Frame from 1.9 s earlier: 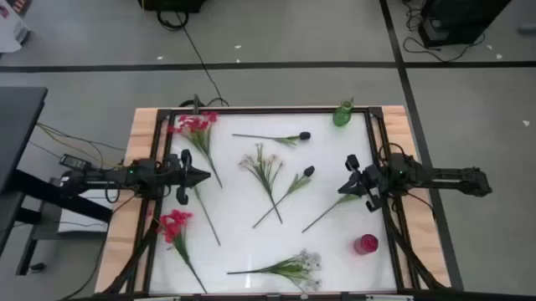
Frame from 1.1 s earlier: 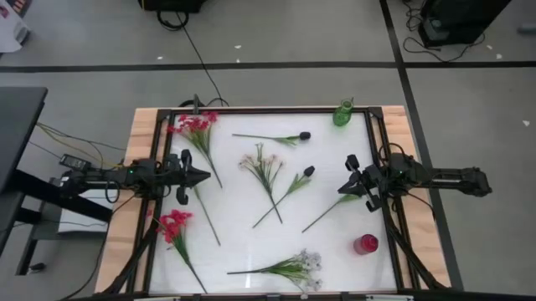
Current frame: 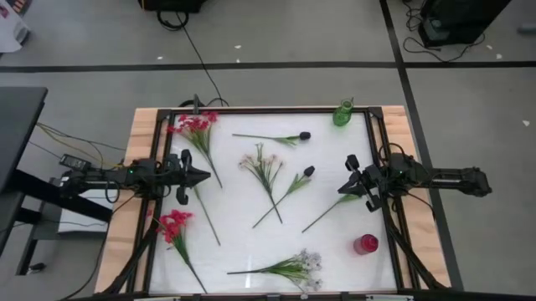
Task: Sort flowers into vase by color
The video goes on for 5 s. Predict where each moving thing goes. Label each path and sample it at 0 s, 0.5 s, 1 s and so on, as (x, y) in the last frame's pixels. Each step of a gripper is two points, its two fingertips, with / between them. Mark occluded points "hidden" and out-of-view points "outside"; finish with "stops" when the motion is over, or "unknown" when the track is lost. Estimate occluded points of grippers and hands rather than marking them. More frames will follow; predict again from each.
robot's left gripper: (211, 175)/(211, 177) (211, 174)/(211, 175) (206, 162)/(206, 163) (203, 154)/(203, 155) (206, 155)/(206, 156) (211, 156)/(212, 157) (213, 155)/(216, 158) (221, 154)/(224, 160) (225, 157)/(229, 163) stops
robot's right gripper: (338, 192)/(337, 190) (338, 192)/(337, 190) (341, 175)/(341, 173) (342, 138)/(342, 138) (327, 137)/(327, 138) (321, 166)/(323, 167) (321, 191)/(329, 194) (336, 198)/(344, 200) (349, 196)/(357, 199) (348, 191)/(355, 195) (344, 185)/(344, 186)

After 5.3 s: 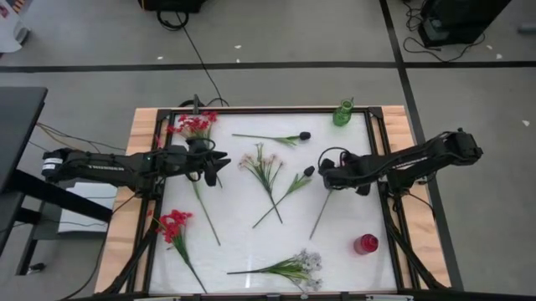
pink tulip: (328, 194) (313, 160) (291, 127) (285, 128) (284, 132) (284, 134) (284, 125) (286, 122) (288, 123) (286, 124) (284, 126)
robot's left gripper: (228, 154)/(231, 160) (232, 143)/(236, 150) (258, 136)/(262, 146) (279, 142)/(280, 152) (286, 143)/(287, 150) (289, 146)/(289, 147) (289, 137)/(289, 138) (291, 133)/(291, 134) (291, 135)/(291, 136) stops
robot's right gripper: (335, 177)/(335, 177) (312, 144)/(313, 144) (287, 118)/(288, 118) (281, 123)/(281, 122) (280, 126)/(280, 125) (280, 128)/(280, 126) (281, 134)/(283, 124) (281, 132)/(283, 124) (286, 121)/(287, 117) (284, 132)/(288, 121) (300, 123)/(303, 111)

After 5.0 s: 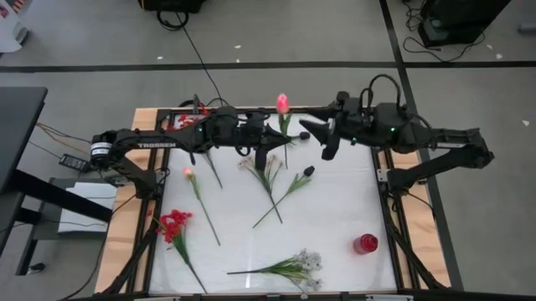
pink tulip: (284, 126) (284, 125) (283, 128) (284, 128) (291, 123) (298, 119) (320, 101) (347, 79) (359, 66) (357, 69) (355, 75)
robot's left gripper: (290, 137)/(290, 138) (290, 140)/(290, 141) (287, 138)/(287, 139) (288, 147)/(288, 148) (286, 145)/(286, 148) (245, 123)/(247, 135) (225, 114)/(227, 127) stops
robot's right gripper: (300, 123)/(303, 111) (278, 143)/(282, 131) (285, 138)/(290, 127) (276, 143)/(279, 133) (278, 140)/(278, 139) (291, 127)/(292, 126) (315, 107)/(316, 107) (346, 81)/(347, 80) (356, 65)/(356, 65) (352, 69)/(353, 69) (353, 75)/(355, 75)

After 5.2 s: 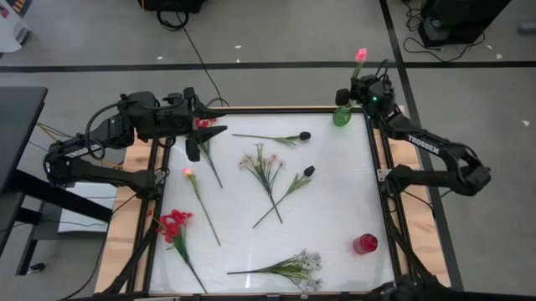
pink tulip: (354, 78) (351, 81) (348, 84) (344, 87) stops
pale pink flower bunch: (264, 176) (264, 176) (264, 176) (264, 176) (264, 176) (264, 176) (264, 176) (264, 176) (262, 178) (265, 178) (268, 159)
black tulip: (288, 192) (288, 192) (288, 192) (288, 192) (288, 192) (288, 192) (288, 192) (288, 192) (288, 194) (288, 194) (295, 178)
robot's right gripper: (352, 79)/(353, 78) (345, 90)/(351, 89) (350, 89)/(359, 89) (344, 99)/(352, 99) (320, 116)/(326, 116) (284, 143)/(290, 142) (261, 174)/(267, 170) (260, 183)/(267, 175) (261, 182)/(268, 173) (268, 181)/(269, 180) (268, 160)/(268, 160)

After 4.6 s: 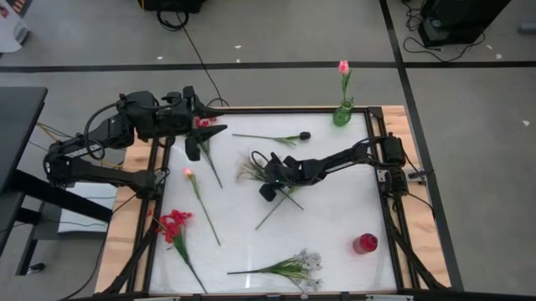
pale pink flower bunch: (266, 178) (270, 152) (282, 119) (287, 113) (273, 140) (276, 120) (280, 101) (279, 98) (279, 96) (279, 93) (278, 97)
black tulip: (288, 194) (298, 171) (310, 172) (312, 203) stops
robot's left gripper: (225, 113)/(227, 126) (225, 113)/(227, 126) (225, 113)/(227, 126) (225, 113)/(227, 126) (224, 111)/(226, 125) (223, 109)/(224, 122) (234, 114)/(234, 126) (273, 127)/(275, 137) (287, 126)/(288, 136) (283, 132)/(284, 133) (277, 134)/(277, 134)
robot's right gripper: (268, 180)/(268, 180) (270, 151)/(271, 151) (283, 126)/(283, 126) (294, 127)/(294, 127) (277, 144)/(277, 144) (282, 126)/(282, 126) (284, 114)/(284, 114) (283, 110)/(283, 110) (284, 107)/(284, 107) (284, 106)/(283, 102) (288, 127)/(286, 117)

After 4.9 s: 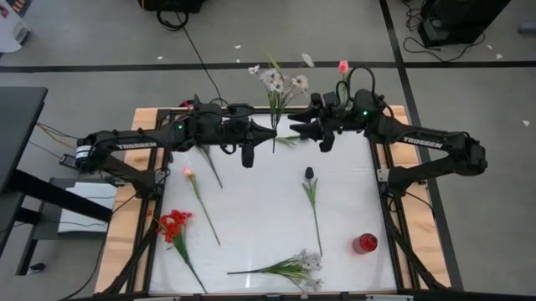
pale pink flower bunch: (277, 96) (283, 102) (295, 110) (305, 104) (342, 94) (379, 84) (370, 85) (360, 85) (351, 86) stops
robot's left gripper: (276, 133)/(276, 134) (278, 141)/(278, 141) (281, 147)/(281, 148) (273, 133)/(275, 138) (237, 108)/(240, 117) (231, 112)/(234, 121) (231, 110)/(234, 119) (230, 112)/(234, 120) (229, 117)/(233, 125) (231, 129)/(234, 138) (220, 143)/(223, 152)
robot's right gripper: (290, 125)/(288, 116) (284, 130)/(282, 120) (277, 134)/(276, 126) (283, 119)/(283, 118) (324, 96)/(324, 96) (364, 85)/(364, 85) (361, 75)/(361, 75) (350, 80)/(352, 80) (352, 96)/(360, 95) (351, 120)/(358, 120) (333, 142)/(340, 142)

